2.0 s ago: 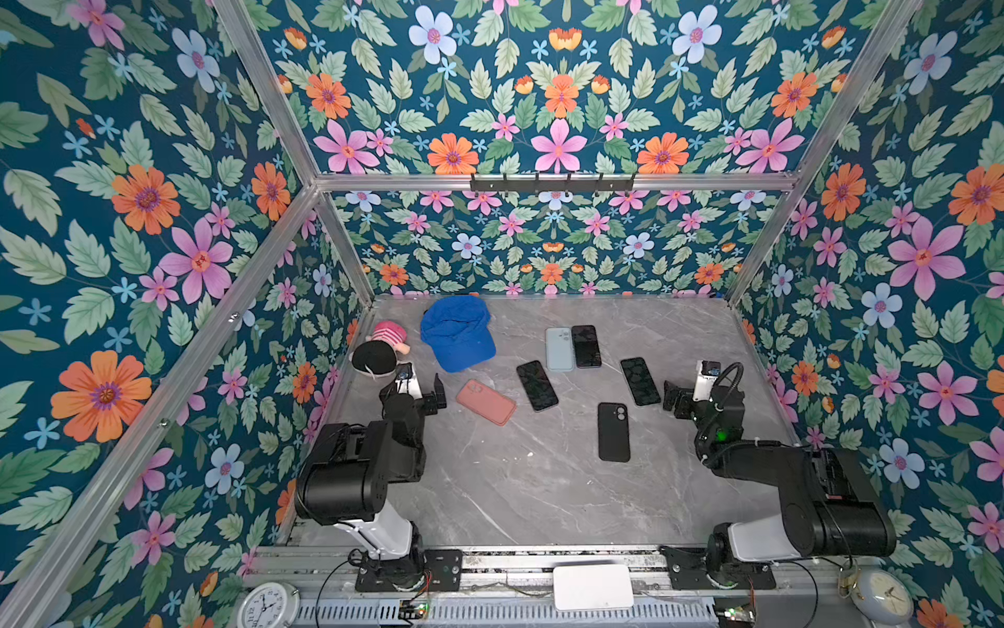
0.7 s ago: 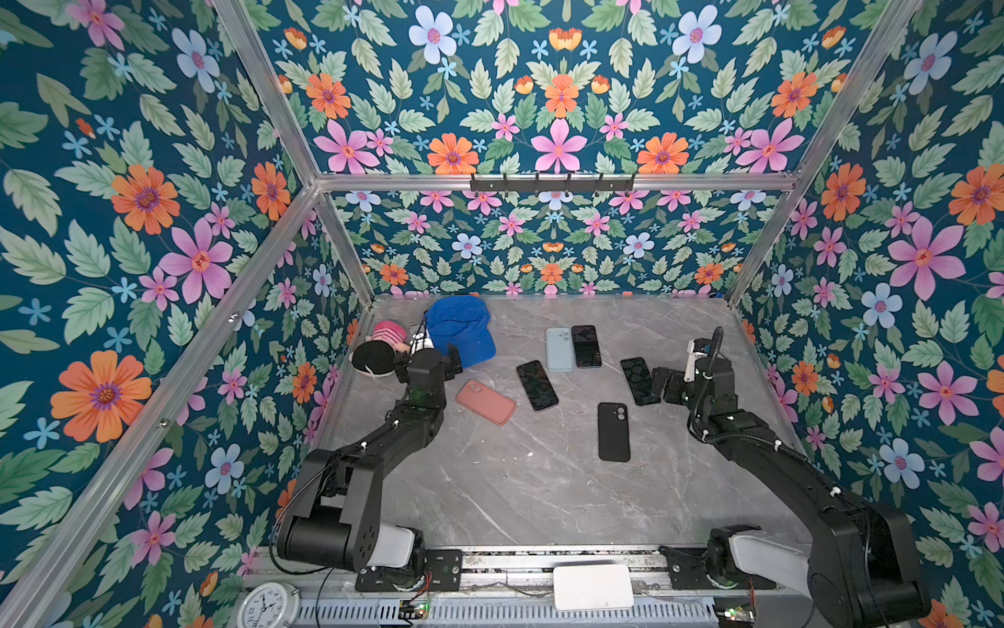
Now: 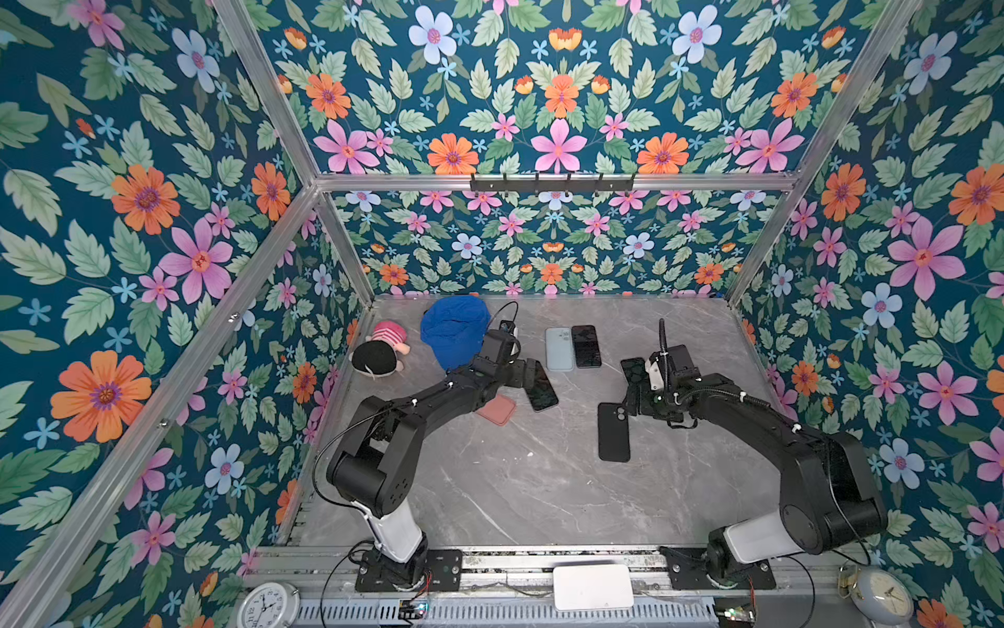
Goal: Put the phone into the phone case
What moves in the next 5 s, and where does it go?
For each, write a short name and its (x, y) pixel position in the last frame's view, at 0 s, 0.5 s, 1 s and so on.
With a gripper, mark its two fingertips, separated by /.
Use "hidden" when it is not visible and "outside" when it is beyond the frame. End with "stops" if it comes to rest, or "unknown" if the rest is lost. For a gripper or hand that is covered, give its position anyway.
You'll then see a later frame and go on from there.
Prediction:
black smartphone: (640, 380) (640, 380) (640, 380) (640, 380) (640, 380) (640, 380) (640, 382) (631, 389) (625, 392) stops
robot's left gripper: (498, 362)/(531, 367) (518, 376)/(549, 382) (528, 379)/(558, 385) (559, 365)/(588, 371) (569, 362)/(598, 368) (570, 365)/(598, 370) (572, 365)/(599, 371) (577, 370)/(603, 373) (592, 372)/(613, 369) (600, 377)/(613, 373) (603, 374)/(609, 371)
robot's right gripper: (625, 406)/(654, 411) (609, 425)/(631, 427) (604, 420)/(625, 421) (630, 396)/(657, 397) (629, 393)/(657, 392) (629, 392)/(658, 391) (632, 392)/(655, 391) (621, 398)/(644, 400) (614, 399)/(637, 401) stops

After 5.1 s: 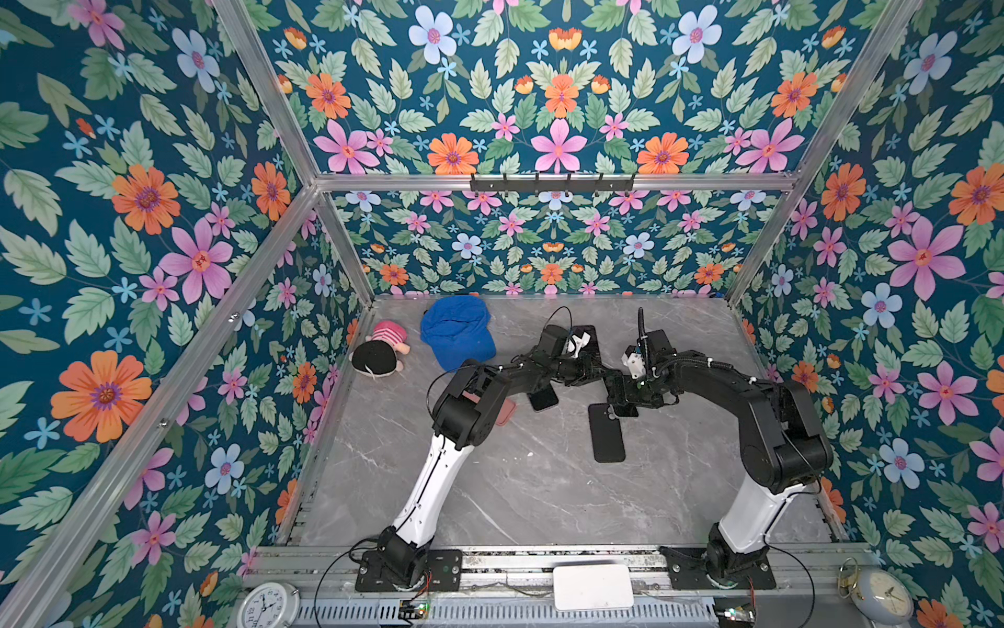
black smartphone: (621, 394) (620, 392) (618, 390) (613, 368) (613, 354) (613, 350) (614, 349) (622, 352) (638, 360) (642, 374) (645, 388)
robot's left gripper: (604, 374)/(609, 371) (607, 370)/(608, 369) (604, 369)/(605, 368) (599, 346)/(599, 345) (594, 336)/(594, 335) (593, 333)/(593, 332) (593, 333)/(593, 332) (590, 339)/(591, 333) (581, 357)/(591, 352) (581, 379)/(599, 385) (592, 390)/(609, 402)
robot's right gripper: (610, 401)/(632, 403) (609, 401)/(631, 402) (614, 390)/(642, 391) (626, 384)/(646, 398) (629, 367)/(631, 383) (628, 361)/(628, 370) (629, 359)/(629, 363) (631, 359)/(631, 360) (652, 370)/(652, 371) (653, 388)/(654, 390) (658, 394)/(659, 396)

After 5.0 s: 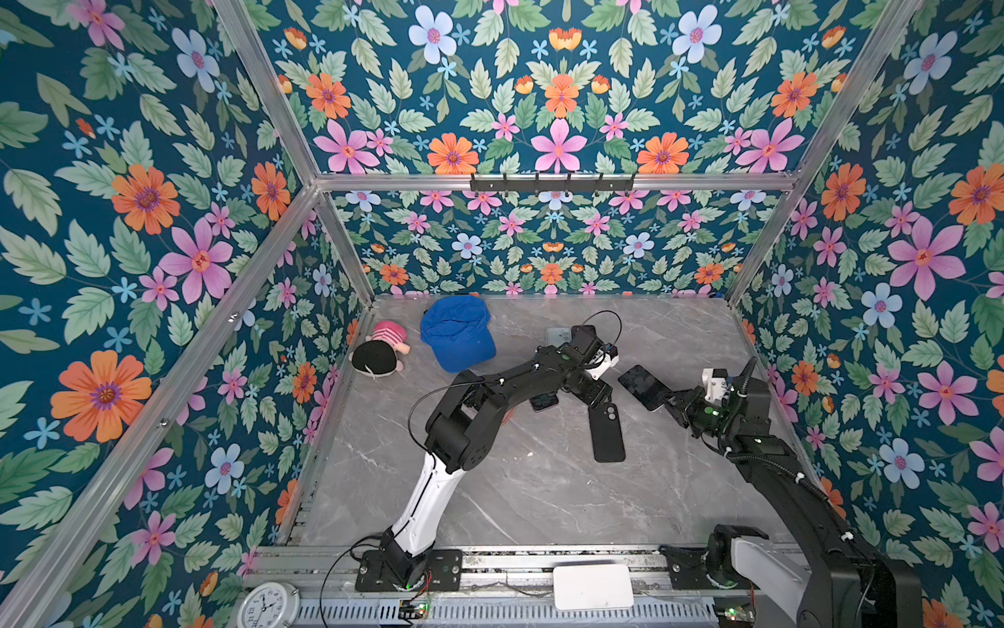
black smartphone: (645, 388) (644, 390) (643, 392) (640, 393) (635, 394) (631, 399) (628, 405) (619, 419) (613, 426) stops
robot's left gripper: (592, 390)/(609, 402) (592, 397)/(605, 408) (592, 402)/(598, 407) (587, 403)/(589, 405) (578, 408)/(578, 408) (572, 410)/(572, 410) (570, 415)/(575, 416) (563, 404)/(577, 405) (564, 397)/(582, 397) stops
robot's right gripper: (658, 394)/(659, 396) (658, 397)/(658, 398) (657, 398)/(658, 399) (655, 398)/(656, 399) (651, 398)/(652, 400) (649, 401)/(649, 403) (644, 408)/(645, 409) (633, 429)/(634, 430) stops

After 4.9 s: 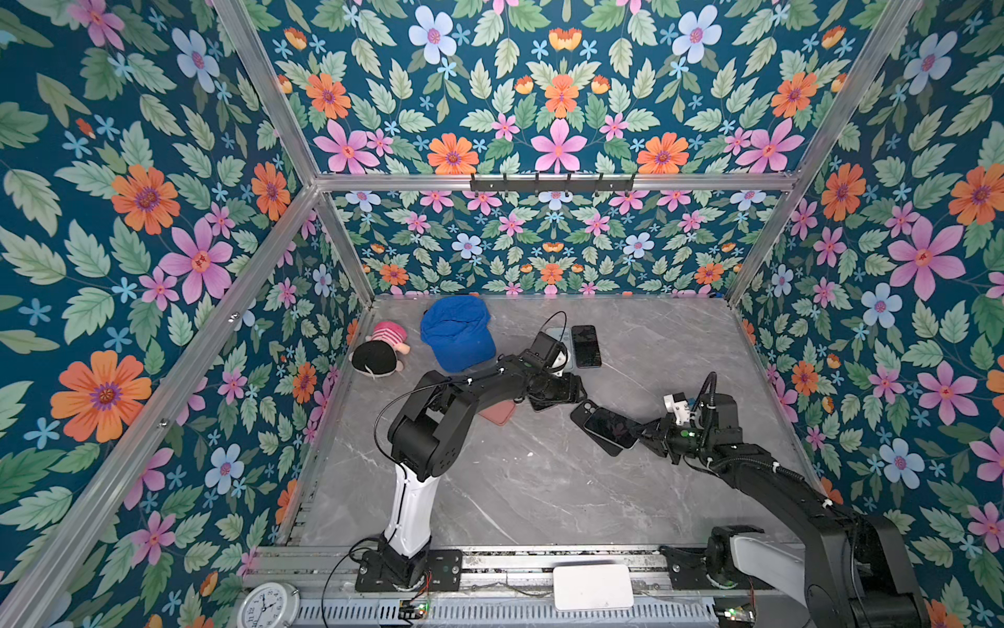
robot's right gripper: (629, 431)/(630, 432) (628, 431)/(629, 433) (627, 431)/(627, 432) (624, 430)/(625, 431) (621, 428)/(621, 429) (618, 427)/(619, 428) (616, 426)/(616, 427) (614, 428)/(615, 429) (614, 435)/(616, 439) (613, 439)/(617, 445) (608, 441)/(612, 447)

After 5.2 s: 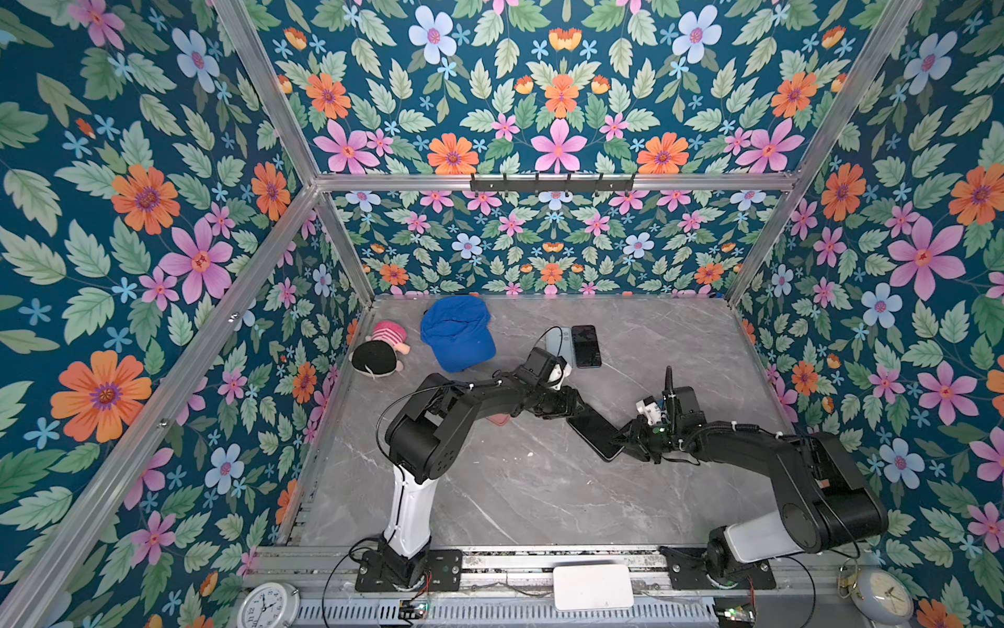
robot's right gripper: (609, 439)/(615, 446) (612, 440)/(622, 451) (607, 452)/(619, 462) (600, 453)/(608, 459) (599, 457)/(603, 461) (596, 451)/(604, 457) (606, 436)/(618, 441) (604, 436)/(618, 441) (604, 433)/(620, 438) (602, 436)/(617, 440) (599, 444)/(611, 448)

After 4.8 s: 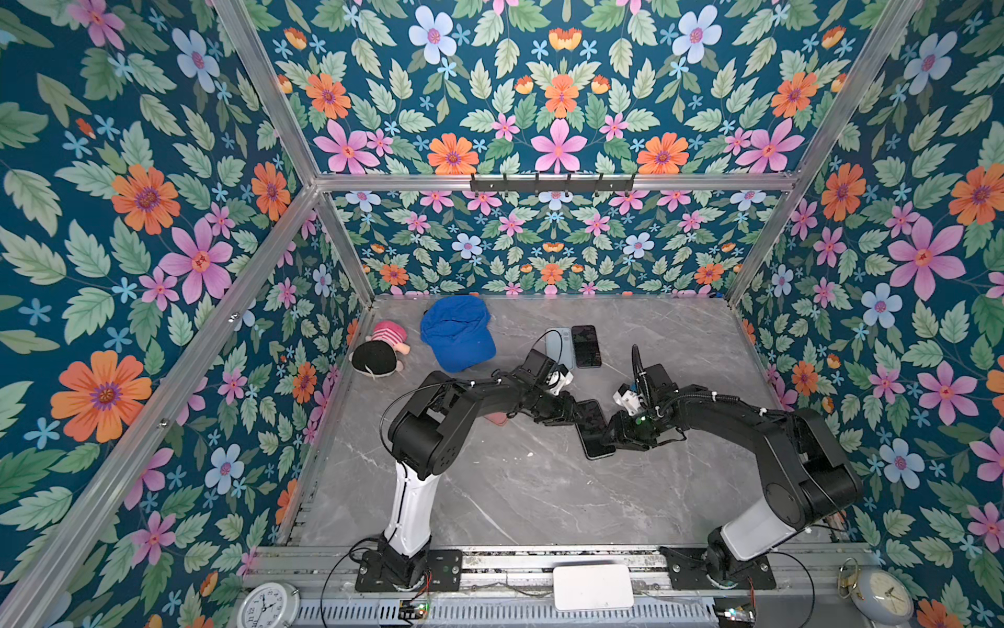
robot's left gripper: (575, 422)/(585, 420) (573, 432)/(582, 430) (580, 446)/(586, 445) (580, 449)/(581, 449) (581, 450)/(581, 450) (576, 446)/(581, 445) (563, 444)/(578, 444) (568, 432)/(579, 428) (570, 435)/(579, 430) stops
robot's right gripper: (601, 442)/(613, 446) (603, 445)/(615, 451) (597, 447)/(610, 452) (595, 448)/(608, 453) (595, 450)/(607, 455) (593, 452)/(604, 456) (590, 445)/(605, 449) (589, 457)/(610, 453) stops

